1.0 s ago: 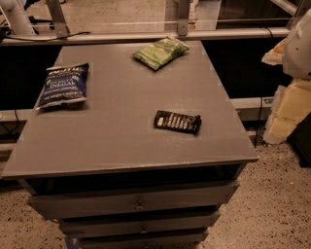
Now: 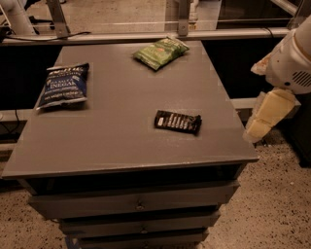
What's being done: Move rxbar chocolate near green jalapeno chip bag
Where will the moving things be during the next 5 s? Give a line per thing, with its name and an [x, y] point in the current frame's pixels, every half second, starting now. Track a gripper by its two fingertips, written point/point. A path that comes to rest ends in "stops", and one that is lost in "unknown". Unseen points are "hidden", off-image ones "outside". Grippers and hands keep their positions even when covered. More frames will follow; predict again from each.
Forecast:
black rxbar chocolate bar: [178, 122] [178, 122] [178, 122] [178, 122] [178, 122] [178, 122] [178, 122] [180, 118] [182, 115] [182, 99] [183, 91]
robot gripper with yellow fingers: [248, 139]/[252, 70] [226, 140]/[236, 79] [204, 142]/[219, 89] [188, 144]/[206, 94] [179, 145]/[198, 96] [176, 145]/[195, 99] [175, 143]/[193, 102] [180, 132]/[191, 105] [185, 122]/[190, 107] [186, 105]/[191, 92] [187, 96]/[192, 84]

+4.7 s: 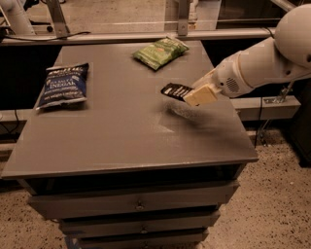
black rxbar chocolate bar: [182, 94] [183, 89] [184, 84] [189, 74] [191, 67] [187, 66] [184, 67] [181, 67] [180, 68] stops
robot gripper with yellow fingers: [186, 100]/[191, 87] [187, 95]/[192, 82] [188, 90]/[193, 78] [192, 80]/[197, 68] [193, 72]/[198, 61] [189, 71]/[195, 60] [184, 71]/[190, 59] [181, 71]/[187, 59] [180, 72]/[187, 59] [181, 74]/[191, 56] [190, 78]/[205, 51]

